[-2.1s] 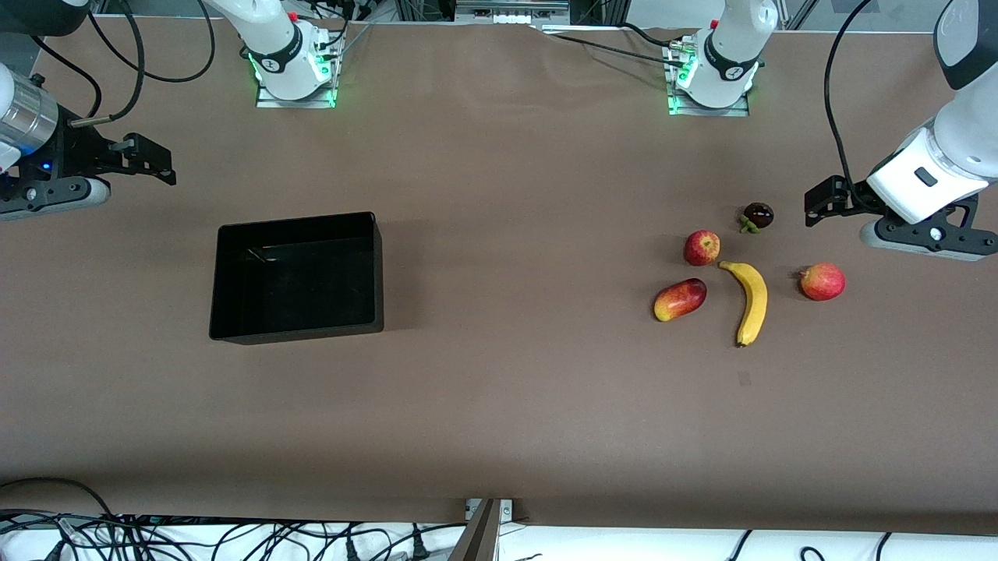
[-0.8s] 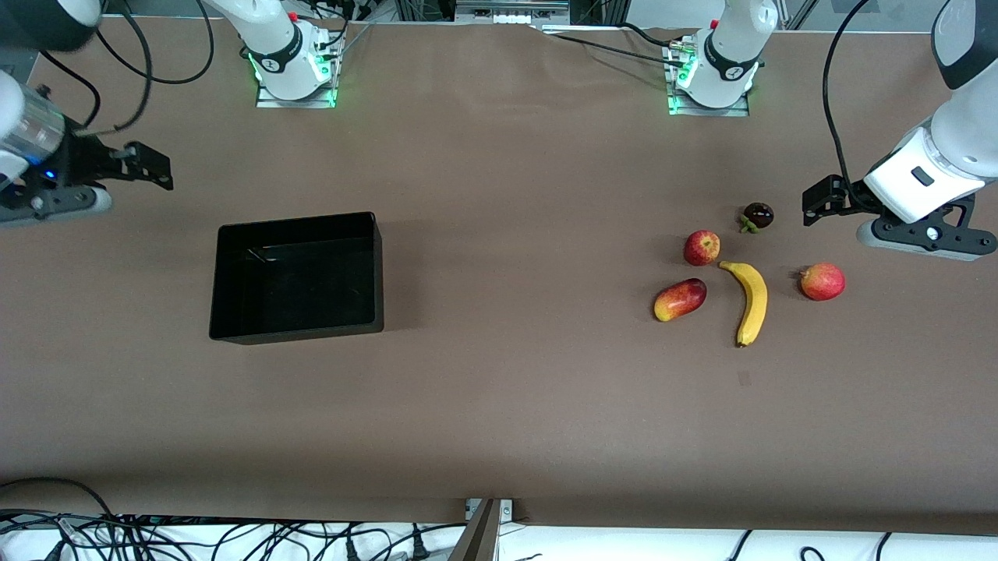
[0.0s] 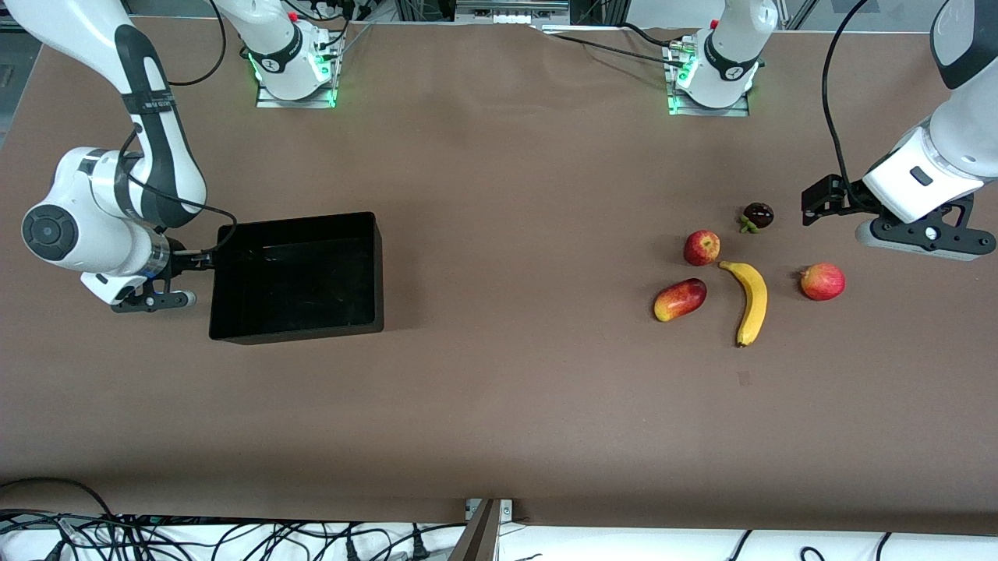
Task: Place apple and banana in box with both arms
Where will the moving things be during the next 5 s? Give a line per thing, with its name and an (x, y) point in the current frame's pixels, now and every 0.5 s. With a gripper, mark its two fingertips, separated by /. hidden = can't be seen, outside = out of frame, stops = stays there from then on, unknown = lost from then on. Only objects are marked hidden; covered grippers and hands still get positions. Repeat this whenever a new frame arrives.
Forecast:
black box: (296, 277) (299, 277) (368, 273) (437, 270) (527, 255) (555, 257) stops
red apple: (702, 248) (702, 248) (702, 248) (702, 248) (702, 248) (702, 248) (702, 248) (703, 246) (710, 235) (623, 221) (586, 227)
robot's left gripper: (806, 221)/(870, 230) (806, 220)/(870, 230) (806, 220)/(869, 230) (793, 205)/(852, 214) (764, 213)/(815, 218) (720, 247)/(762, 245) (691, 251)/(730, 249) (682, 251)/(717, 251) (697, 238)/(727, 239) (591, 217)/(621, 213) (569, 239)/(597, 236)
robot's right gripper: (180, 269)/(223, 265) (210, 274)/(235, 273) (238, 286)/(240, 286) (354, 270)/(356, 270) (456, 247)/(458, 247) (479, 249)/(484, 249) (449, 261)/(485, 262) (352, 259)/(405, 264) (200, 208)/(257, 206) (140, 175)/(198, 170) (132, 181)/(192, 177)

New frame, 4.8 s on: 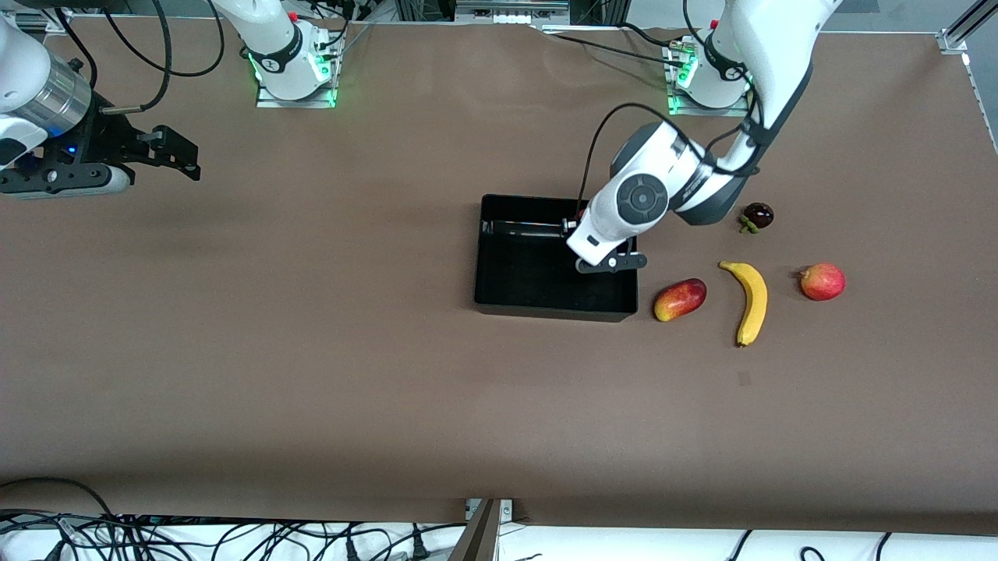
yellow banana: (750, 301) (750, 301) (750, 301) (752, 300) (753, 300) (755, 299) (729, 281) (604, 259) (529, 249) stops
robot's left gripper: (572, 231)/(600, 228) (567, 240)/(598, 237) (625, 236)/(673, 230) (728, 273)/(778, 283) (754, 304)/(795, 318) (751, 304)/(765, 309) (743, 288)/(758, 295) (605, 252)/(621, 255) (533, 249)/(547, 250) (525, 254)/(552, 255) (591, 271)/(638, 264)

